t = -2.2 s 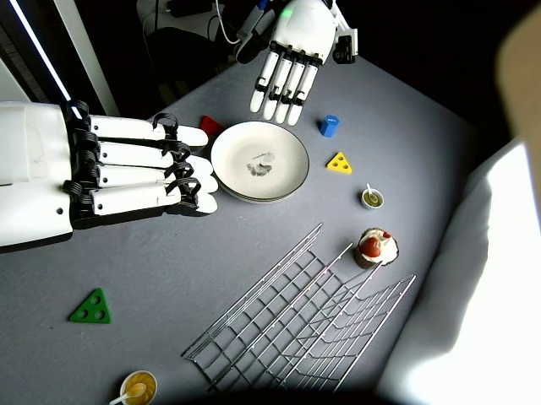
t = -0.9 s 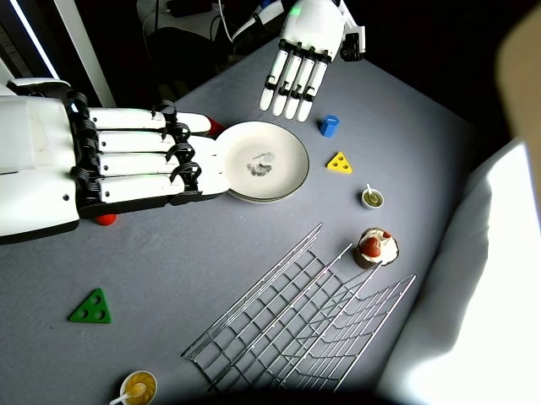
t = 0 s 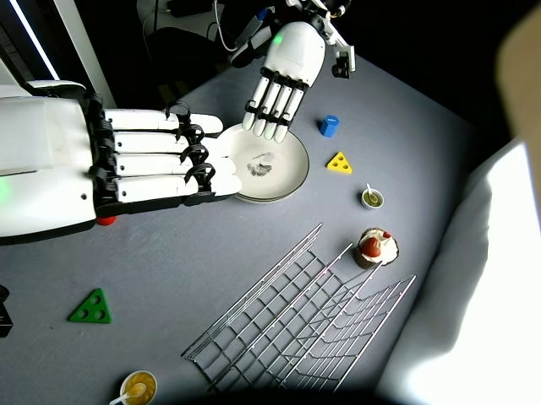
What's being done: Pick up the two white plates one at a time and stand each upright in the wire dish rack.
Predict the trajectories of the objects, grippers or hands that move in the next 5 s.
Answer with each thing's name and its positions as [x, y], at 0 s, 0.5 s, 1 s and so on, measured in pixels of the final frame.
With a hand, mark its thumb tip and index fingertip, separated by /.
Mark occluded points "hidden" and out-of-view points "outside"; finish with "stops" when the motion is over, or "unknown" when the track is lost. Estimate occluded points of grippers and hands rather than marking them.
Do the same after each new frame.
white plate with central print: [260, 161] [260, 161] [260, 161] [258, 161] [254, 163] [232, 177] [216, 180] [231, 177] [244, 177] [247, 177] [253, 174]
left robot hand: [131, 150]/[221, 126] [133, 142]/[224, 116] [135, 133]/[228, 107] [135, 122]/[220, 93] [144, 134]/[223, 108] [153, 144]/[228, 116] [159, 161]/[232, 132] [161, 170]/[232, 141] [162, 175]/[232, 144] [164, 185]/[234, 151] [165, 190]/[234, 152]
right robot hand: [234, 64]/[247, 127] [240, 68]/[257, 132] [246, 72]/[266, 137] [242, 77]/[261, 139] [230, 82]/[250, 145] [205, 92]/[225, 158] [197, 91]/[213, 158] [206, 90]/[224, 154] [209, 92]/[230, 155] [208, 91]/[229, 157] [212, 88]/[230, 155]

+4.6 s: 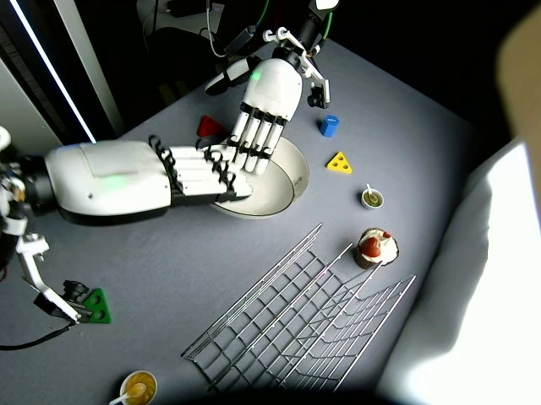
white plate with central print: [248, 177] [254, 173] [260, 170] [260, 169] [261, 168] [261, 168] [254, 170] [242, 175] stops
left robot hand: [165, 187]/[234, 153] [165, 191]/[234, 152] [165, 194]/[235, 151] [168, 192]/[237, 150] [171, 191]/[239, 149] [173, 184]/[244, 139] [176, 182]/[245, 138] [176, 182]/[245, 138] [181, 189]/[243, 149] [194, 194]/[243, 158] [211, 197]/[250, 165]
right robot hand: [208, 91]/[228, 157] [213, 87]/[230, 155] [218, 84]/[234, 153] [228, 82]/[243, 149] [237, 81]/[253, 145] [239, 81]/[255, 144] [224, 89]/[243, 152] [206, 99]/[226, 159] stops

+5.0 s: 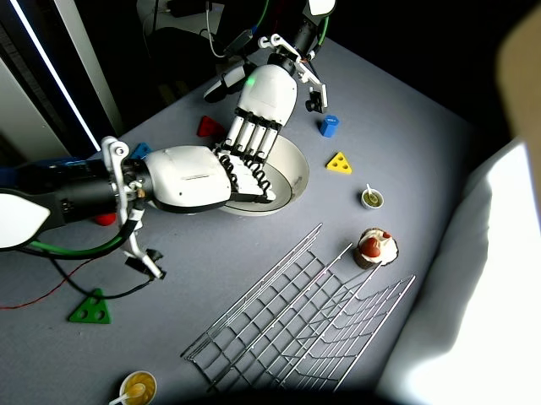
white plate with central print: [243, 175] [239, 180] [243, 172] [246, 165] [251, 164] [263, 193] [273, 234] [287, 276] [303, 317] [314, 316] [320, 321]
left robot hand: [211, 197]/[250, 165] [218, 192]/[243, 172] [224, 176]/[249, 155] [229, 160]/[255, 138] [235, 152]/[263, 128] [241, 177]/[282, 145] [247, 216]/[303, 175] [268, 248]/[327, 231] [292, 281]/[355, 284] [304, 276]/[362, 284] [311, 284]/[365, 295]
right robot hand: [206, 99]/[224, 159] [206, 99]/[224, 159] [225, 89]/[250, 150] [244, 79]/[275, 142] [261, 72]/[299, 135] [270, 77]/[312, 138] [276, 81]/[321, 140] [275, 81]/[318, 141] [273, 80]/[316, 141] stops

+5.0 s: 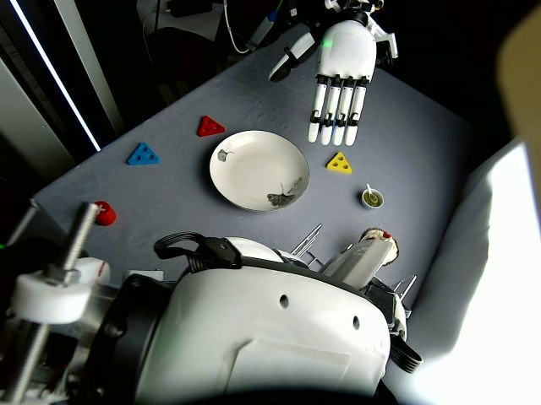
left robot hand: [311, 284]/[365, 295] [310, 284]/[361, 298] [310, 284]/[357, 301] [309, 285]/[354, 303] [306, 286]/[351, 306] [304, 286]/[349, 309] [310, 270]/[360, 306] [315, 248]/[380, 306] [325, 230]/[409, 314] [314, 206]/[429, 280] [279, 183]/[395, 202]
right robot hand: [271, 79]/[312, 140] [270, 77]/[309, 138] [270, 75]/[306, 136] [267, 72]/[301, 133] [258, 65]/[285, 128] [250, 58]/[269, 123] [245, 58]/[262, 123] [241, 61]/[256, 127] [238, 66]/[254, 132] [240, 73]/[257, 137] [242, 77]/[261, 139]

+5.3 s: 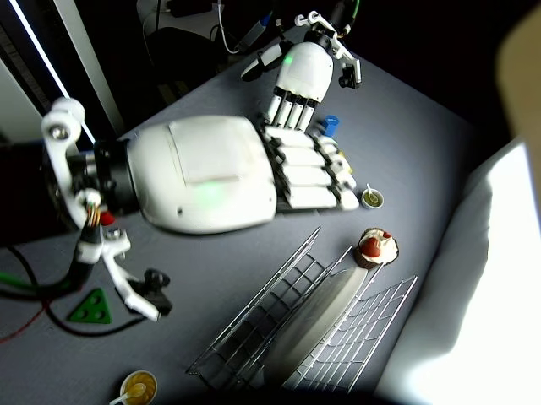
white plate with leaf prints on rim: hidden [262, 168] [270, 157] [270, 156] [270, 156] [270, 156] [269, 158] [266, 164] [266, 169] [269, 172] [272, 170]
left robot hand: [254, 173]/[336, 144] [232, 184]/[298, 134] [224, 179]/[286, 126] [216, 180]/[280, 125] [219, 182]/[275, 137] [223, 181]/[274, 139] [228, 184]/[268, 146] [230, 176]/[257, 155] [238, 168]/[263, 151] [249, 157]/[275, 137] [255, 150]/[283, 127]
right robot hand: [243, 78]/[264, 138] [243, 80]/[264, 138] [241, 79]/[260, 138] [240, 79]/[260, 138] [241, 79]/[260, 138] [241, 79]/[260, 138] [242, 79]/[260, 139] [243, 78]/[262, 140] [257, 80]/[284, 143] [274, 86]/[316, 146] [278, 85]/[322, 145]

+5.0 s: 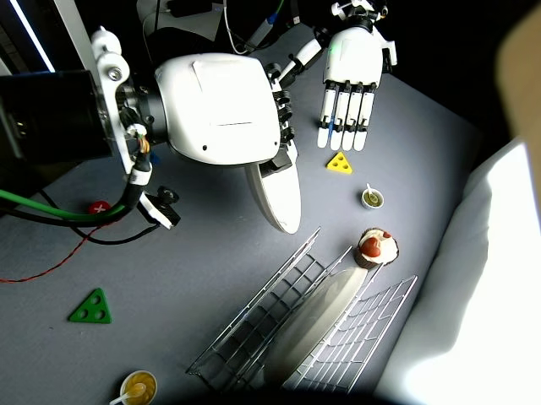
white plate with leaf prints on rim: [272, 170] [289, 159] [296, 187] [293, 219] [287, 257] [283, 273] [289, 267] [297, 272] [298, 278] [294, 280] [294, 286]
left robot hand: [255, 150]/[283, 127] [270, 133]/[306, 110] [275, 156]/[321, 131] [266, 184]/[318, 171] [257, 218]/[317, 218] [258, 228]/[318, 239] [269, 221]/[326, 233] [281, 227]/[336, 242] [285, 234]/[339, 253] [283, 238]/[337, 256] [284, 249]/[335, 265]
right robot hand: [278, 85]/[322, 145] [279, 85]/[322, 146] [282, 76]/[323, 139] [279, 67]/[317, 128] [278, 59]/[318, 119] [276, 54]/[316, 113] [277, 55]/[320, 114] [280, 57]/[327, 116] [272, 57]/[314, 117] [260, 55]/[296, 118] [260, 54]/[295, 116]

